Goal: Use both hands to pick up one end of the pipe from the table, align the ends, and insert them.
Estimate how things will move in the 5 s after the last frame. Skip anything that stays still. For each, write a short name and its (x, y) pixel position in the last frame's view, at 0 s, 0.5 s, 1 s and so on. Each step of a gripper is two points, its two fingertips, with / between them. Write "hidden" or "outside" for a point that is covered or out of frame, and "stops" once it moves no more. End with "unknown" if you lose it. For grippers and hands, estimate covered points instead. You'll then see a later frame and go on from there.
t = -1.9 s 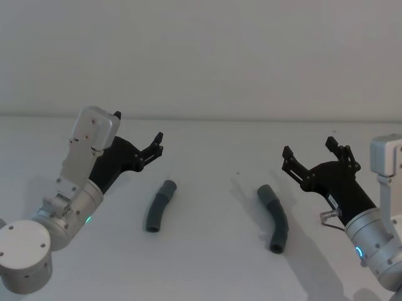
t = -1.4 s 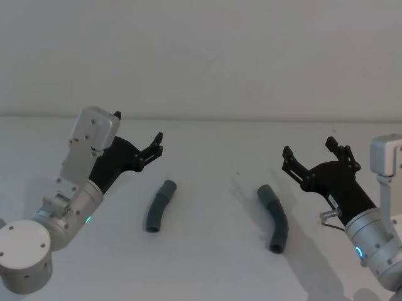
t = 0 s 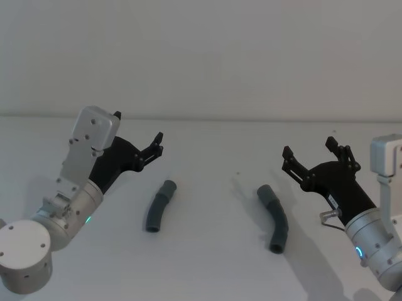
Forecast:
robot's left gripper: (121, 114)/(160, 136) (121, 114)/(160, 136) (121, 114)/(160, 136) (121, 114)/(160, 136) (121, 114)/(160, 136) (121, 114)/(160, 136) (121, 114)/(160, 136) (125, 119)/(164, 140) (133, 137)/(171, 157) (136, 157)/(173, 178) (137, 172)/(173, 193)

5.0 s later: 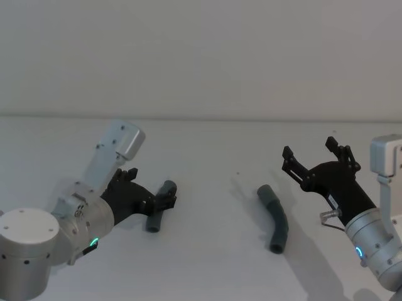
robot's left gripper: (137, 172)/(173, 193) (135, 181)/(170, 201) (138, 185)/(173, 205) (141, 189)/(175, 209) (144, 188)/(176, 206) (151, 190)/(169, 200) (154, 192)/(166, 198) stops
robot's right gripper: (287, 147)/(329, 137) (287, 147)/(329, 137) (287, 147)/(329, 137) (287, 147)/(329, 137) (287, 147)/(329, 137) (287, 147)/(329, 137) (287, 147)/(329, 137) (287, 148)/(329, 137) (277, 164)/(317, 151) (263, 192)/(300, 173) (260, 201)/(295, 183)

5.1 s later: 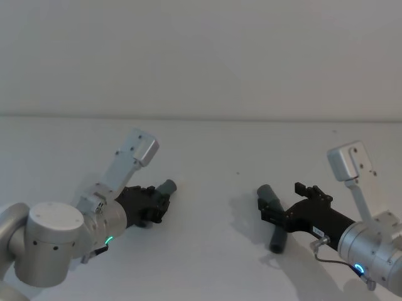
gray hose with white connector: (156, 200) (156, 200) (156, 200) (156, 200) (156, 200) (156, 200) (156, 200) (156, 200) (159, 196) (164, 190) (169, 184)
gray hose with wide socket: (277, 218) (277, 218) (277, 218) (277, 218) (277, 218) (277, 218) (279, 217) (281, 217) (284, 212) (286, 205) (289, 197)
robot's left gripper: (154, 192)/(166, 198) (154, 192)/(166, 198) (154, 192)/(166, 198) (154, 192)/(166, 198) (154, 192)/(166, 198) (154, 192)/(166, 198) (154, 192)/(166, 198) (154, 192)/(166, 198) (154, 192)/(166, 198) (157, 190)/(168, 197) (165, 177)/(176, 185)
robot's right gripper: (260, 201)/(296, 184) (261, 203)/(298, 190) (261, 208)/(298, 196) (262, 210)/(300, 199) (264, 216)/(301, 205) (264, 219)/(300, 209) (272, 218)/(292, 212) (279, 217)/(286, 215) (280, 217)/(286, 215) (279, 217)/(286, 215) (283, 202)/(289, 199)

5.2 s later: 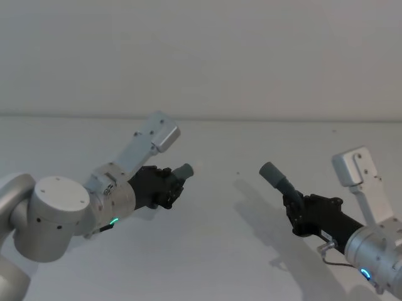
gray hose with white connector: (171, 181) (181, 181) (189, 182) (193, 192) (197, 201) (200, 207) (200, 209) (196, 211) (198, 215) (199, 218) (204, 219)
gray hose with wide socket: (290, 194) (290, 202) (291, 210) (292, 221) (292, 232) (291, 239) (288, 238) (286, 237) (286, 234) stops
robot's left gripper: (170, 173)/(181, 182) (180, 171)/(189, 182) (189, 175)/(196, 187) (197, 186)/(203, 200) (199, 197)/(203, 211) (203, 200)/(206, 215) (201, 201)/(203, 217) (196, 203)/(198, 219) (199, 207)/(201, 223) (199, 211)/(201, 226) (205, 211)/(206, 227)
robot's right gripper: (286, 196)/(293, 193) (291, 197)/(297, 193) (290, 217)/(294, 211) (288, 241)/(291, 233) (293, 247)/(295, 238) (292, 243)/(294, 234) (288, 242)/(291, 234) (286, 241)/(289, 233) (286, 239)/(288, 230) stops

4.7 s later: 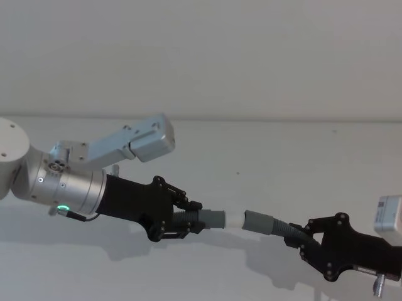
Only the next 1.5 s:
gray hose with white connector: (199, 219) (208, 219) (213, 219) (215, 219)
robot's left gripper: (200, 211)/(201, 227) (209, 212)/(211, 227) (215, 212)/(216, 227) (217, 212)/(218, 228)

